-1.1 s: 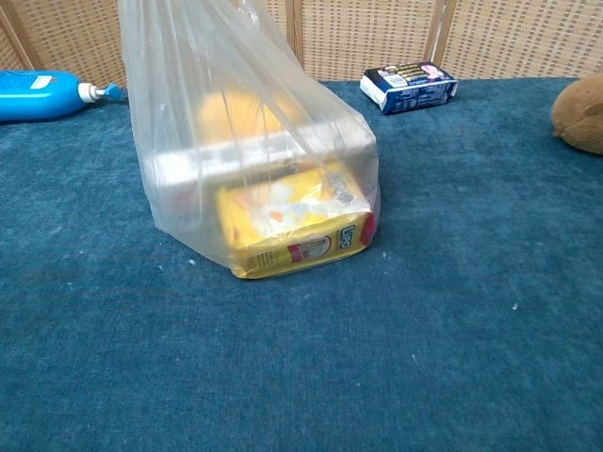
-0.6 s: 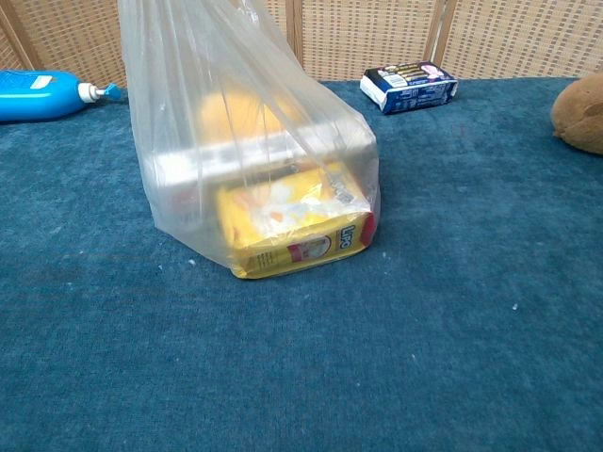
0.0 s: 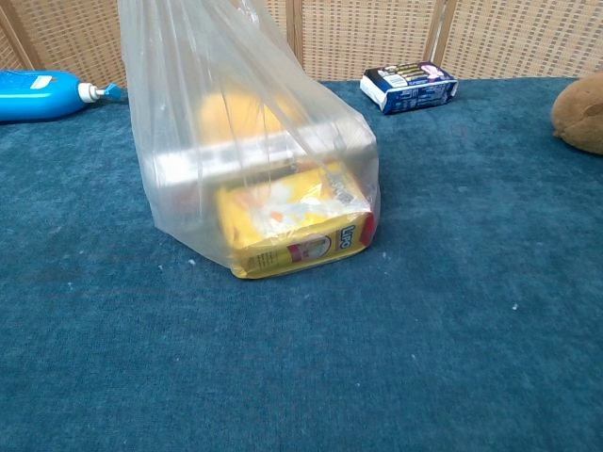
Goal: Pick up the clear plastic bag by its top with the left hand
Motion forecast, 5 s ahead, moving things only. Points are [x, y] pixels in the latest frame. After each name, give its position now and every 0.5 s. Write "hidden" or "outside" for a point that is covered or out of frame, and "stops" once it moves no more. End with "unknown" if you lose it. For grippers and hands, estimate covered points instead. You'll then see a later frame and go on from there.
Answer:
clear plastic bag with groceries: [251, 143] [251, 143] [251, 143] [250, 143] [251, 144] [253, 145] [255, 145] [256, 146] [257, 145] [258, 142] [262, 139]

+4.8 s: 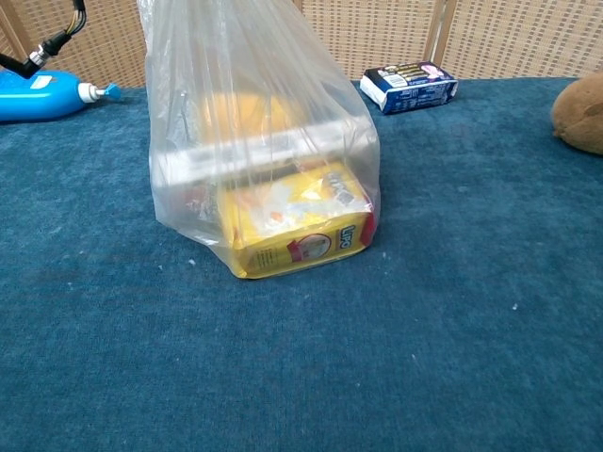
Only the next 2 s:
clear plastic bag with groceries: [261, 139] [263, 138] [252, 124] [226, 88] [286, 97]

